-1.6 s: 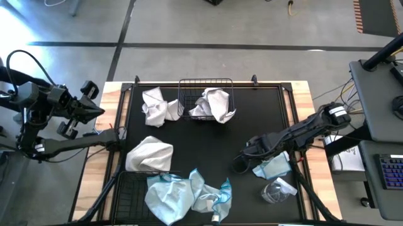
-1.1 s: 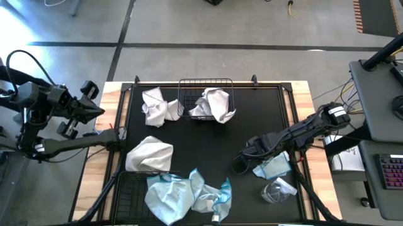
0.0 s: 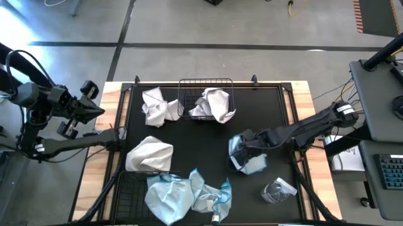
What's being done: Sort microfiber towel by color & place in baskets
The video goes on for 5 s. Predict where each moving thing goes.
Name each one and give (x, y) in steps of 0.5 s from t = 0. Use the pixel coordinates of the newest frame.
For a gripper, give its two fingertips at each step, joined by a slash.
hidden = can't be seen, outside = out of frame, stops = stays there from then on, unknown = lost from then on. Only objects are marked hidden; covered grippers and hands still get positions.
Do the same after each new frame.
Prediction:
light blue microfiber towel: (248, 154) (228, 148) (207, 141) (192, 150) (178, 164) (166, 177) (159, 184) (158, 186) (159, 190) (160, 194) (161, 196)
left gripper: (105, 112)/(105, 110) (105, 113)/(105, 111) (105, 113)/(105, 112) (104, 113)/(104, 112) (98, 111)/(98, 110) (90, 108)/(90, 106) stops
right gripper: (237, 150)/(238, 153) (223, 144)/(224, 147) (210, 139)/(211, 141) (196, 148)/(197, 150) (183, 161)/(184, 164) (171, 174)/(171, 176) (161, 181)/(162, 183) (158, 183)/(159, 186) (163, 182)/(167, 188) (168, 180)/(174, 190) (183, 179)/(191, 192)

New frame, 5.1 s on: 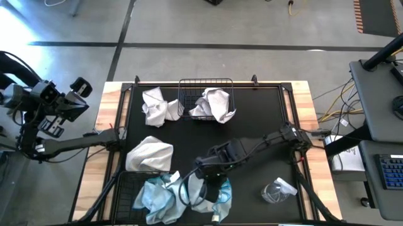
right gripper: (190, 180)/(198, 193) (197, 181)/(206, 194) (203, 184)/(212, 198) (205, 188)/(214, 202) (203, 191)/(212, 205) (203, 192)/(213, 206) (203, 192)/(213, 206) (203, 192)/(213, 206) (203, 193)/(213, 206) (204, 195)/(212, 206) (206, 198)/(209, 203)

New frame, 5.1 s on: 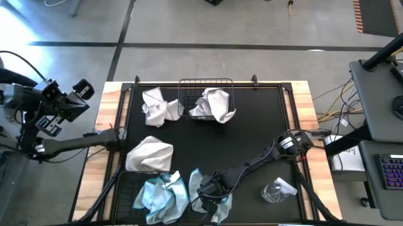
light blue microfiber towel: (211, 196) (210, 196) (198, 190) (187, 185) (179, 181) (171, 181) (167, 188) (164, 193) stops
right gripper: (206, 199)/(208, 202) (203, 196)/(205, 198) (195, 188)/(196, 190) (187, 180)/(188, 182) (180, 174)/(180, 177) (171, 173)/(172, 175) (165, 181)/(166, 183) (162, 185)/(162, 187) (162, 184)/(163, 189) (164, 182)/(166, 191) (169, 175)/(171, 183)

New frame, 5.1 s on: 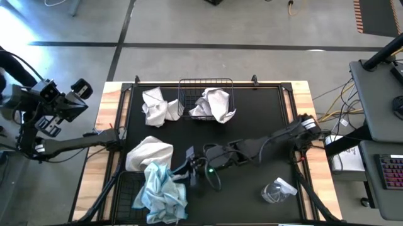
left gripper: (88, 107)/(88, 106) (76, 109)/(76, 108) (80, 112)/(80, 111) (90, 109)/(90, 108) (111, 97)/(111, 96) (120, 86)/(119, 85) (122, 84)/(122, 82) (126, 87)/(126, 86) (124, 90)/(124, 88) (127, 97)/(127, 96) (134, 105)/(134, 103)
right gripper: (170, 173)/(173, 181) (191, 152)/(191, 160) (216, 124)/(212, 133) (227, 116)/(223, 124) (235, 108)/(231, 115) (238, 107)/(233, 114) (239, 106)/(234, 114) (239, 106)/(235, 114) (240, 106)/(235, 114) stops

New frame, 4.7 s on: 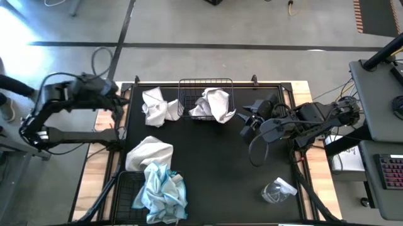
left gripper: (130, 102)/(130, 100) (136, 107)/(136, 105) (143, 112)/(143, 110) (146, 115)/(146, 111) (148, 118)/(148, 111) (154, 119)/(154, 107) (160, 121)/(159, 104) (163, 121)/(162, 104) (167, 121)/(165, 104) (170, 121)/(168, 104) (173, 121)/(170, 104)
right gripper: (242, 107)/(237, 114) (242, 108)/(238, 115) (243, 110)/(238, 116) (243, 110)/(238, 117) (242, 111)/(237, 117) (242, 111)/(237, 118) (243, 114)/(238, 121) stops

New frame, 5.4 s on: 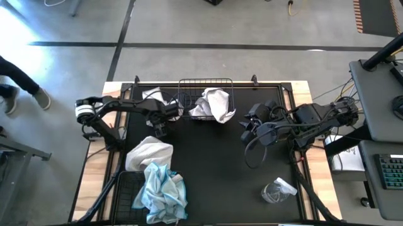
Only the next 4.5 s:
white microfiber towel: (161, 108) (161, 108) (161, 108) (161, 108) (161, 108) (164, 106) (167, 105) (175, 97) (187, 88) (193, 89)
left gripper: (174, 121)/(171, 104) (174, 119)/(172, 106) (174, 117)/(172, 108) (173, 114)/(173, 111) (174, 111)/(174, 108) (177, 104)/(176, 101) (180, 96)/(179, 94) (181, 78)/(180, 75) (179, 59)/(178, 57) (186, 60)/(186, 59)

